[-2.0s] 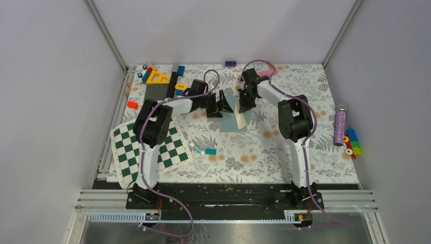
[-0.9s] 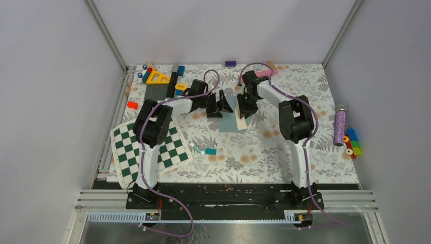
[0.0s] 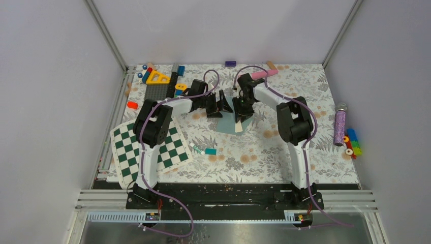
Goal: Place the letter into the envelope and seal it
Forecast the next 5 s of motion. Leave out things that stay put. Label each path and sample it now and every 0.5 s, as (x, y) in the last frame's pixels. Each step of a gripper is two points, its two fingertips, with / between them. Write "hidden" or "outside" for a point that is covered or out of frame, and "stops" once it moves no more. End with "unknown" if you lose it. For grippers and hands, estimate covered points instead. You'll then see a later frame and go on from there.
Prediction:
robot's left gripper: (222, 116)/(232, 112) (222, 116)/(232, 112) (222, 116)/(232, 112) (221, 116)/(231, 111) (220, 115)/(231, 111) (220, 115)/(231, 111) (220, 115)/(230, 110) (213, 115)/(225, 109) (206, 116)/(218, 112) (214, 123)/(226, 120) (214, 129)/(226, 126)
robot's right gripper: (237, 122)/(241, 122) (237, 124)/(240, 124) (238, 125)/(239, 125) (235, 127)/(235, 128) (236, 126)/(237, 127) (237, 132)/(237, 132) (233, 132)/(233, 132) (233, 132)/(233, 132) (235, 130)/(235, 130) stops

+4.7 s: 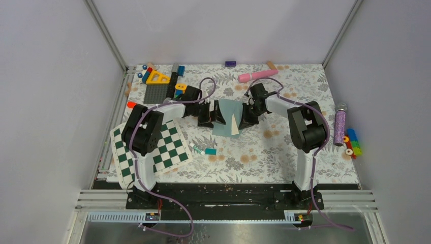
robot's left gripper: (214, 127)/(226, 124) (214, 129)/(226, 126) (214, 130)/(226, 126) (215, 131)/(227, 127) (216, 128)/(228, 124) (220, 121)/(232, 117) (221, 127)/(232, 122) stops

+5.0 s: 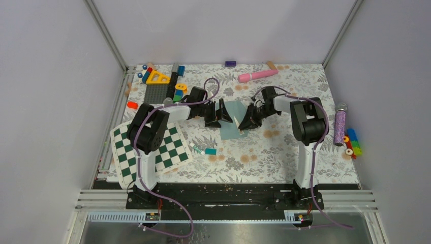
robot's right gripper: (239, 128)/(240, 129) (242, 129)/(244, 130) (243, 129)/(243, 129) (244, 127)/(244, 127) (248, 125)/(248, 125) (245, 124)/(250, 126) (245, 120)/(250, 121) (244, 124)/(249, 123) (243, 127)/(249, 124) (251, 129)/(257, 114) (251, 125)/(254, 107)

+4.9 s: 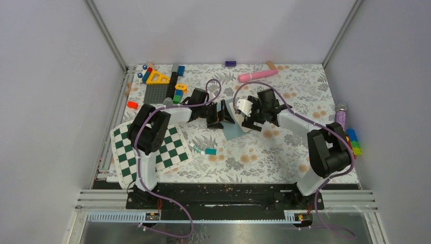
teal envelope: (235, 119) (235, 119) (235, 119) (235, 119) (234, 118) (233, 118) (229, 117) (226, 117) (226, 117) (223, 117) (218, 113)
cream letter: (240, 117) (239, 117) (239, 117) (238, 117) (237, 116) (236, 116) (234, 115) (232, 115) (232, 115) (229, 115) (224, 111)
robot's left gripper: (224, 128)/(235, 123) (224, 128)/(235, 123) (224, 127)/(234, 123) (223, 127)/(234, 123) (223, 127)/(234, 122) (223, 127)/(234, 122) (221, 125)/(231, 119) (207, 114)/(217, 109) (203, 126)/(214, 121) (207, 124)/(218, 120) (205, 123)/(215, 118)
robot's right gripper: (251, 125)/(255, 108) (249, 129)/(251, 112) (247, 130)/(246, 112) (247, 132)/(247, 114) (245, 128)/(244, 111) (242, 125)/(242, 108) (248, 118)/(253, 102) (234, 104)/(243, 101) (233, 113)/(243, 115) (231, 115)/(236, 117) (230, 113)/(230, 113)

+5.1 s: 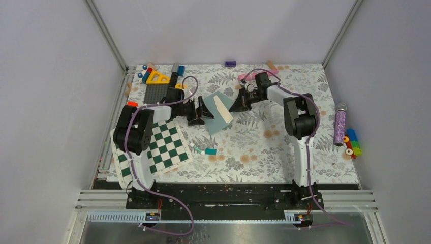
teal envelope: (218, 113) (220, 93) stops
cream letter: (224, 110) (226, 92) (228, 91) (230, 93) stops
robot's left gripper: (205, 123)/(214, 117) (206, 112)/(212, 105) (213, 99)/(213, 98) (214, 95)/(214, 95) (215, 99)/(215, 99) stops
robot's right gripper: (230, 111)/(230, 111) (232, 95)/(232, 95) (234, 95)/(234, 95) (237, 90)/(246, 94) (242, 87)/(254, 82) (228, 107)/(240, 102) (227, 113)/(238, 108) (227, 114)/(239, 109) (227, 113)/(239, 108) (227, 113)/(239, 108) (224, 113)/(235, 110)

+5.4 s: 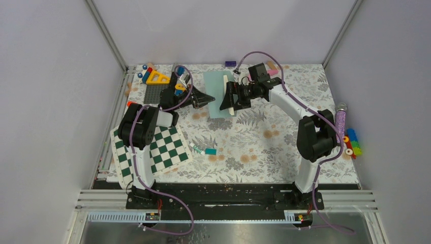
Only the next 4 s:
robot's right gripper: (220, 109)/(232, 109) (221, 101)/(234, 100) (219, 95)/(233, 93) (218, 97)/(232, 94) (222, 104)/(236, 100) (222, 116)/(236, 112) (217, 112)/(231, 110) (216, 110)/(231, 108) (221, 99)/(232, 102)

